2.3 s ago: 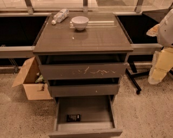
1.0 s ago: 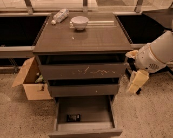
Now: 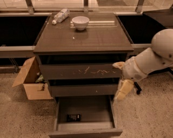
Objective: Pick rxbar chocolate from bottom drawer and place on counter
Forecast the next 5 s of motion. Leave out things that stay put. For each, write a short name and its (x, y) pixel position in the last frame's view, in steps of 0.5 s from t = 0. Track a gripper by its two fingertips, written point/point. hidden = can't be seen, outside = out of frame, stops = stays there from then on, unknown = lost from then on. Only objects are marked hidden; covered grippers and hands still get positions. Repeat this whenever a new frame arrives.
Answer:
robot gripper: (113, 65)/(117, 100) (105, 74)/(108, 108) (100, 80)/(103, 112) (96, 85)/(99, 115) (92, 89)/(95, 118) (89, 94)/(93, 121) (88, 95)/(92, 122) (85, 98)/(88, 123) (81, 101)/(84, 124) (79, 103)/(82, 124) (78, 103)/(81, 124)

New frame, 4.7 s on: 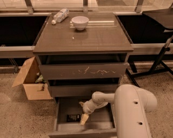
black rxbar chocolate bar: (74, 118) (74, 118) (74, 118) (74, 118) (74, 118) (74, 118) (74, 118) (73, 117) (75, 115) (76, 112) (78, 109)
robot gripper: (79, 103)/(82, 124) (78, 103)/(80, 124) (76, 104)/(78, 125) (74, 105)/(76, 126) (74, 106)/(75, 127) (73, 107)/(74, 128) (72, 108)/(72, 127) (71, 112)/(71, 122) (71, 111)/(72, 118) (73, 108)/(74, 115) (75, 105)/(76, 113)

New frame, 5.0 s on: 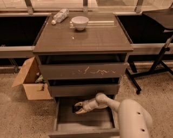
black rxbar chocolate bar: (78, 109) (78, 110) (78, 111) (78, 110) (78, 110) (80, 109) (82, 105) (81, 114) (78, 123) (75, 129) (73, 132)
robot gripper: (75, 105)/(76, 113) (74, 106)/(76, 114) (74, 108)/(75, 115) (74, 107)/(76, 115) (74, 107)/(76, 116) (75, 106)/(77, 115) (76, 102)/(79, 111) (77, 110)/(80, 119) (75, 120)/(79, 128) (72, 126)/(76, 132) (70, 129)/(74, 134)

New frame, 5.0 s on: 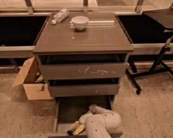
black rxbar chocolate bar: (73, 132) (73, 126) (72, 120) (72, 120) (72, 120) (72, 121) (72, 124) (74, 123) (76, 127) (77, 126) (79, 121)
robot gripper: (70, 129)/(74, 134) (70, 124)/(73, 130) (68, 118)/(72, 124) (69, 118)/(72, 123) (69, 118)/(72, 123) (69, 119)/(72, 125) (68, 121)/(72, 127) (70, 120)/(74, 127) (72, 124)/(77, 133) (72, 123)/(77, 132) (74, 118)/(79, 127)

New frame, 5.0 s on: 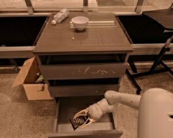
black rxbar chocolate bar: (79, 121) (80, 121) (83, 115) (89, 107) (94, 99) (102, 86) (106, 77) (109, 68) (113, 56) (114, 44) (112, 36)
robot gripper: (74, 118)/(79, 127) (74, 117)/(80, 127) (77, 111)/(83, 121) (83, 103)/(88, 114) (88, 95)/(92, 106) (96, 82)/(100, 92) (100, 73)/(104, 84) (103, 64)/(106, 74) (106, 51)/(109, 61) (108, 39)/(110, 50) (107, 31)/(108, 41)

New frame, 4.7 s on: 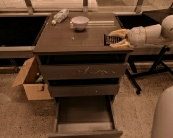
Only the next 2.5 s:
black rxbar chocolate bar: (114, 40) (112, 34) (110, 31) (108, 29) (107, 27) (105, 36)
robot gripper: (108, 35)/(110, 45) (107, 29)/(107, 39) (105, 26)/(105, 36) (104, 24)/(104, 34) (104, 23)/(103, 32) (104, 23)/(103, 35)

